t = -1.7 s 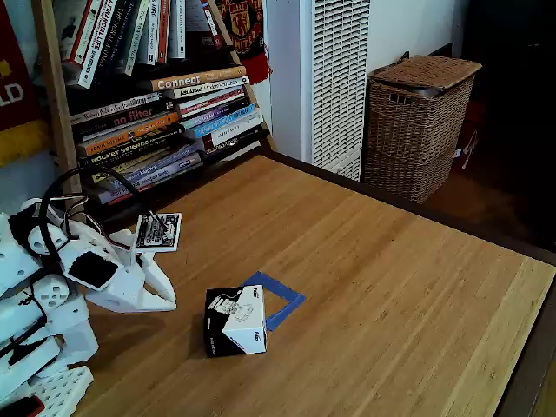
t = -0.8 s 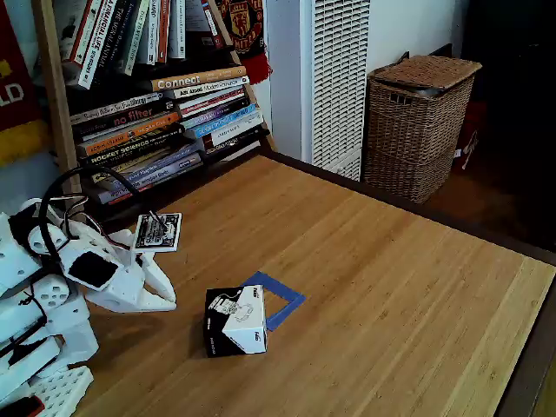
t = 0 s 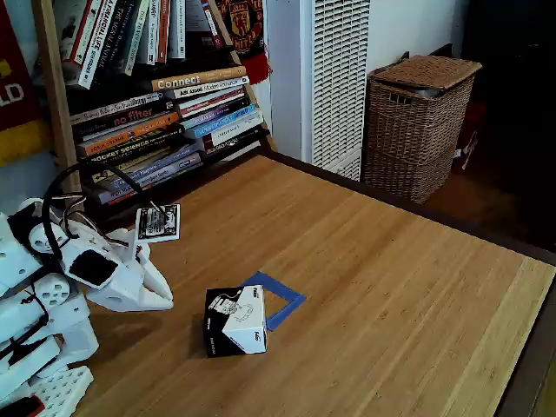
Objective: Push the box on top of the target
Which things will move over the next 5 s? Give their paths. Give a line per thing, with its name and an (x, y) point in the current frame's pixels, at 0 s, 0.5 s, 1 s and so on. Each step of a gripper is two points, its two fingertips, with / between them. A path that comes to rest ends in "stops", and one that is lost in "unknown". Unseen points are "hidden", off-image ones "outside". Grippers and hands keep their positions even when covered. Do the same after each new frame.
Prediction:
gripper: (173, 301)/(173, 301) (179, 292)/(179, 292) (204, 265)/(204, 265) (229, 268)/(229, 268) (242, 269)/(242, 269) (247, 293)/(247, 293) (266, 322)/(266, 322) (274, 323)/(274, 323) (271, 338)/(271, 338) (264, 343)/(264, 343) (260, 349)/(260, 349)

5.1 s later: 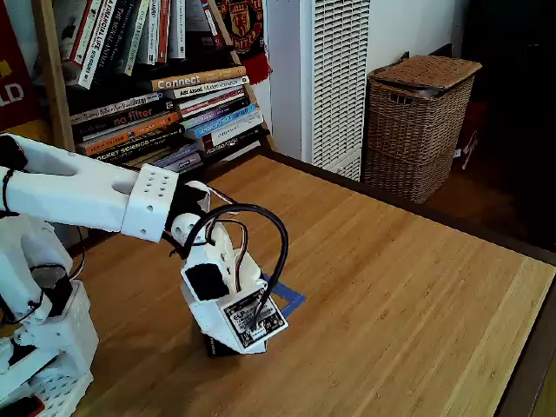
black and white box: (235, 321) (236, 319) (235, 315) (234, 313) (233, 312) (231, 310) stops
gripper: (260, 350)/(259, 350) (258, 350)/(258, 350) (257, 340)/(257, 340) (271, 333)/(271, 333) (283, 326)/(283, 326) (277, 318)/(277, 318) (279, 312)/(279, 312) (288, 287)/(288, 287) (268, 273)/(268, 273) (243, 277)/(243, 277) (216, 286)/(216, 286)

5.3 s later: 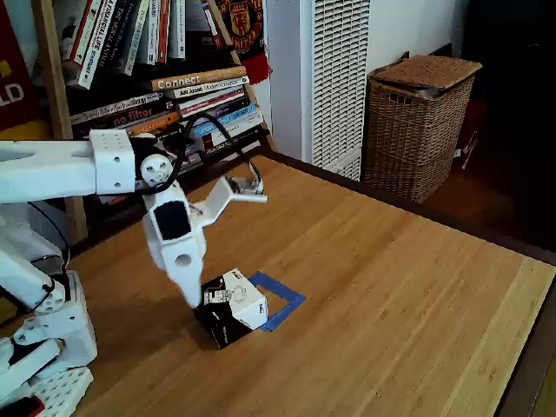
black and white box: (228, 308) (228, 308) (228, 308) (230, 307) (234, 306) (239, 303) (244, 301) (248, 299) (250, 299) (253, 297) (256, 295)
gripper: (193, 299)/(193, 299) (183, 304)/(183, 304) (185, 319)/(185, 319) (194, 317)/(194, 317) (198, 317)/(198, 317) (208, 312)/(208, 312) (214, 308)/(214, 308) (215, 311)/(215, 311) (222, 318)/(222, 318) (225, 318)/(225, 318) (232, 323)/(232, 323)

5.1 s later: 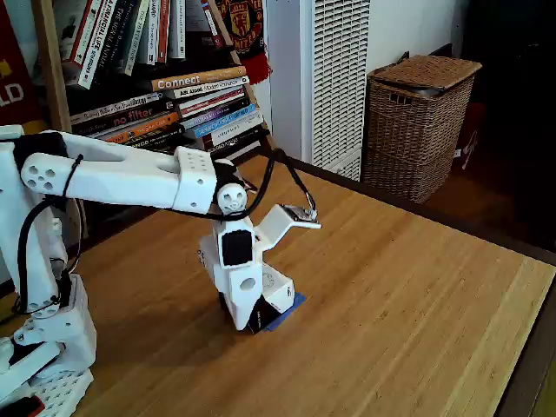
gripper: (233, 322)/(233, 322) (235, 321)/(235, 321) (224, 320)/(224, 320) (222, 312)/(222, 312) (223, 310)/(223, 310) (229, 306)/(229, 306) (231, 316)/(231, 316) (239, 313)/(239, 313) (243, 317)/(243, 317) stops

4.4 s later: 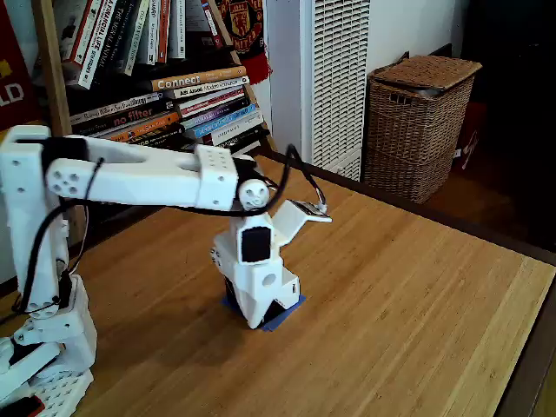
gripper: (243, 320)/(243, 320) (242, 321)/(242, 321) (243, 319)/(243, 319) (242, 319)/(242, 319) (251, 302)/(251, 302) (259, 262)/(259, 262) (243, 231)/(243, 231) (220, 214)/(220, 214) (202, 225)/(202, 225) (197, 240)/(197, 240) (195, 264)/(195, 264)

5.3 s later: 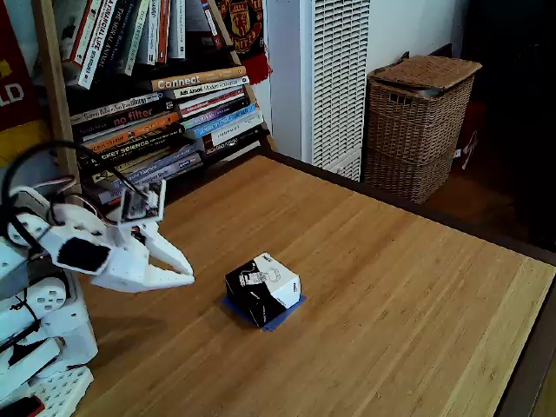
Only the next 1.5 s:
gripper: (197, 275)/(197, 275) (199, 288)/(199, 288) (191, 291)/(191, 291) (177, 305)/(177, 305)

